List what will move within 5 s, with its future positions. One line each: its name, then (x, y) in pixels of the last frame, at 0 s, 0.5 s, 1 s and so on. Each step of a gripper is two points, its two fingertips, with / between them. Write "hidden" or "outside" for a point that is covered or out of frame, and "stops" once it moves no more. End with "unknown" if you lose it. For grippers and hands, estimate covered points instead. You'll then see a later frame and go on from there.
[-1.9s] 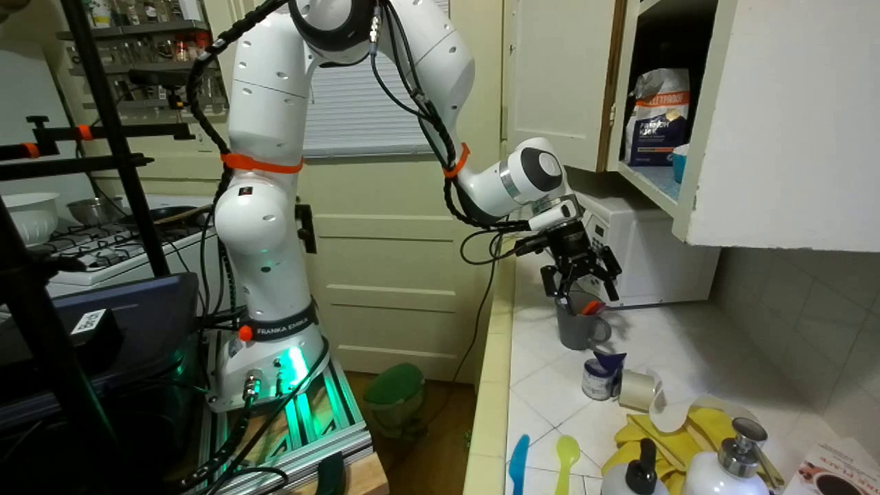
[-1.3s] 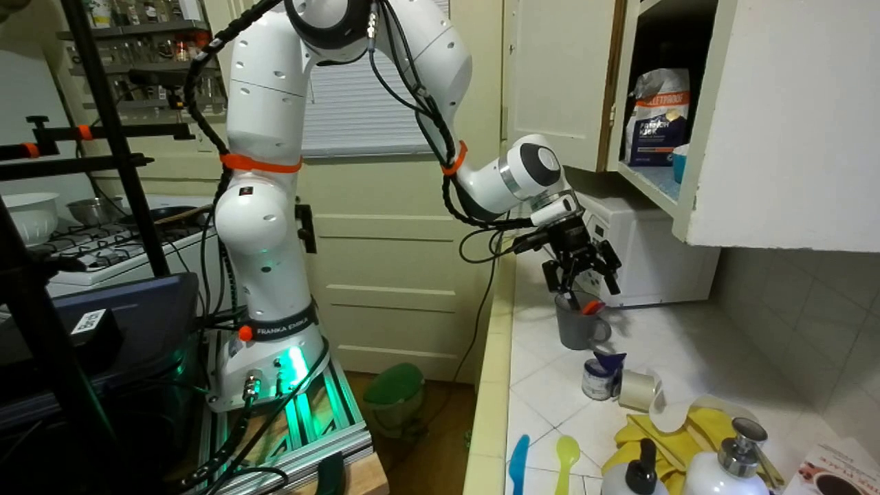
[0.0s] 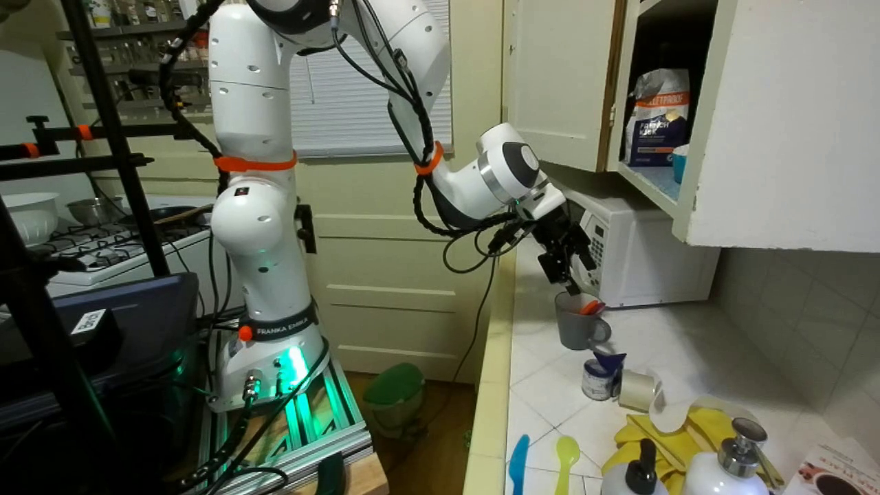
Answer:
gripper: (578, 293)/(592, 269) (583, 298)/(587, 275) (583, 302)/(572, 277) (584, 303)/(574, 277) (583, 314)/(564, 291) (586, 319)/(562, 298) (600, 310)/(572, 290) (602, 318)/(574, 297) (608, 313)/(586, 299) (606, 311)/(591, 302) (605, 299)/(598, 296)

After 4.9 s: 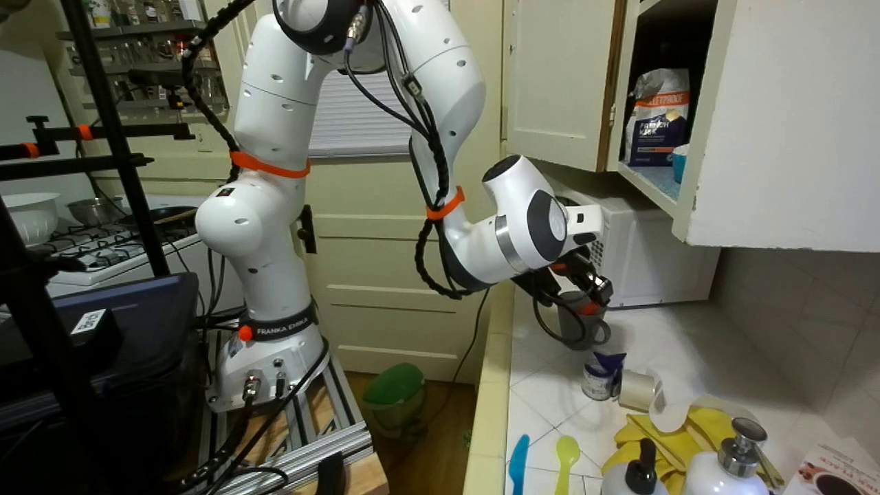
gray mug: (582, 320) (600, 325) stops
pink plastic spoon: (583, 319) (598, 316) (595, 318) (595, 318) hidden (597, 318) stops
orange plastic utensil: (582, 316) (601, 314) (598, 315) (598, 315) hidden (598, 315) (598, 315) (598, 315) hidden hidden (606, 315)
gripper: (605, 303)/(596, 298) (605, 299)/(599, 296) (608, 305)/(589, 293) (604, 311)/(576, 289) (595, 319)/(571, 301) (611, 312)/(582, 294) (601, 317)/(574, 303) (606, 313)/(581, 301) (600, 312)/(583, 305) (594, 315)/(580, 309) (593, 315)/(583, 311)

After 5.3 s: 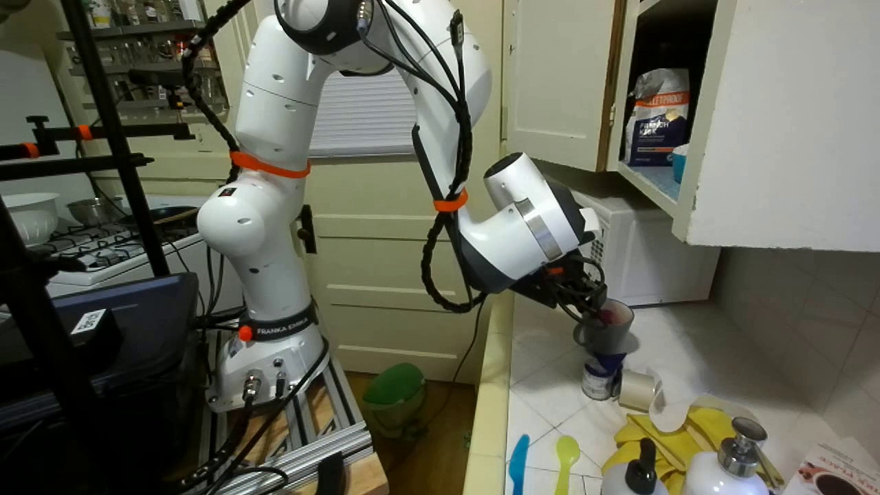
gripper: (596, 315)/(584, 310) (613, 311)/(579, 300) (620, 303)/(582, 291) (613, 307)/(574, 295) (622, 308)/(580, 297) (619, 317)/(582, 308) (618, 320)/(586, 312) (612, 319)/(594, 315) (610, 319)/(595, 315) (606, 314)/(601, 313) (608, 313)/(602, 312)

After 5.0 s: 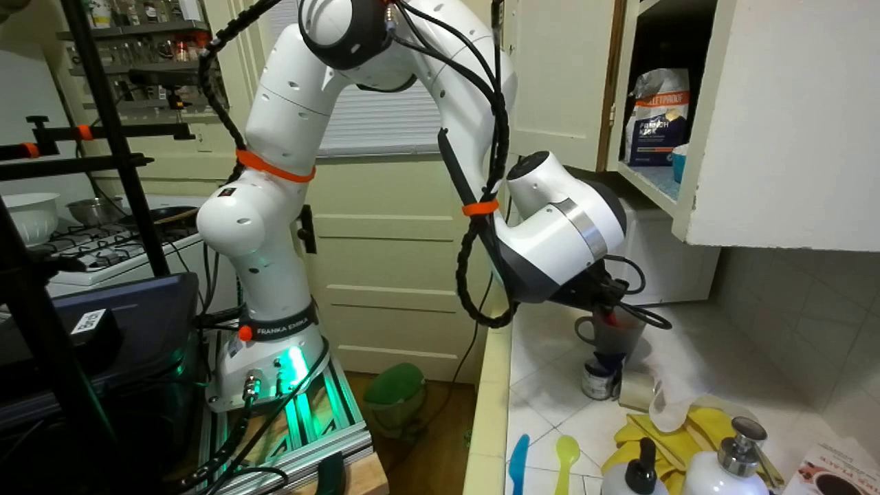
pink plastic spoon: (610, 320) (614, 309) (609, 292) (605, 277) (597, 261) (596, 242) (595, 227) (598, 213) (601, 200) (605, 186) (602, 170)
orange plastic utensil: (613, 318) (615, 304) (611, 287) (606, 273) (598, 256) (596, 234) (593, 218) (593, 203) (596, 189) (598, 176) (598, 162)
gripper: (608, 313)/(602, 312) (609, 294)/(604, 293) (605, 276)/(600, 275) (597, 265)/(593, 264) (587, 247)/(583, 246) (584, 225)/(580, 224) (580, 211)/(577, 211) (582, 198)/(579, 198) (586, 184)/(583, 185) (584, 171)/(581, 171) (580, 155)/(578, 156)

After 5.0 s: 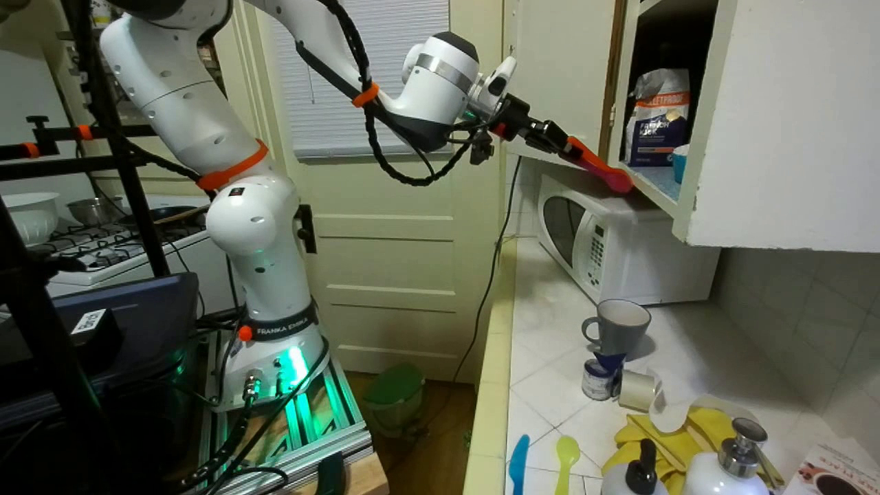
pink plastic spoon: (602, 170) (596, 165) (595, 158) (603, 143) (613, 126) (629, 121) (650, 122) (670, 124) (686, 136) (698, 142) (691, 150)
orange plastic utensil: (598, 162) (593, 157) (593, 149) (598, 134) (606, 117) (622, 110) (642, 109) (663, 109) (679, 122) (694, 129) hidden
gripper: (580, 155)/(578, 156) (576, 153)/(574, 153) (575, 146)/(574, 147) (577, 132)/(575, 133) (584, 112)/(583, 113) (600, 104)/(599, 105) (625, 102)/(623, 103) (645, 107)/(643, 109) (661, 121)/(659, 123) (679, 131)/(676, 132) (693, 134)/(681, 138)

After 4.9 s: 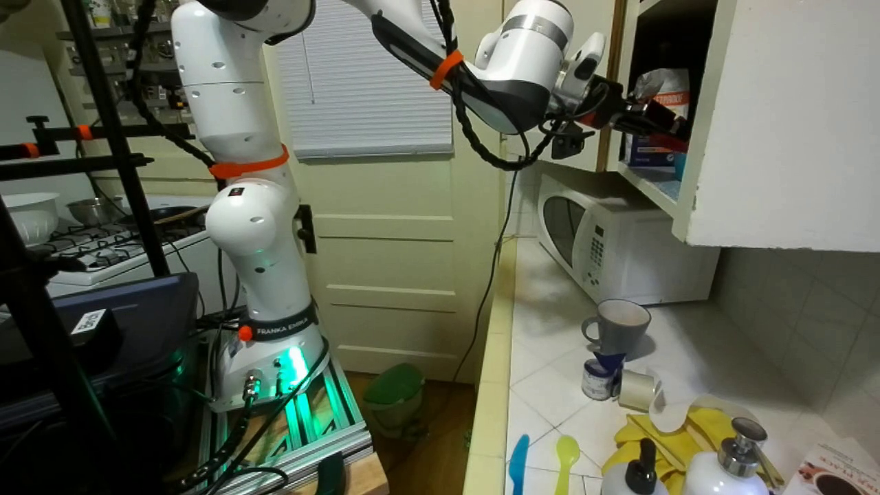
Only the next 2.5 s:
gripper: (691, 134)/(681, 137) (690, 127)/(665, 134) (656, 142)/(629, 145) (631, 140)/(607, 141) (608, 160)/(589, 152) (597, 177)/(580, 163)

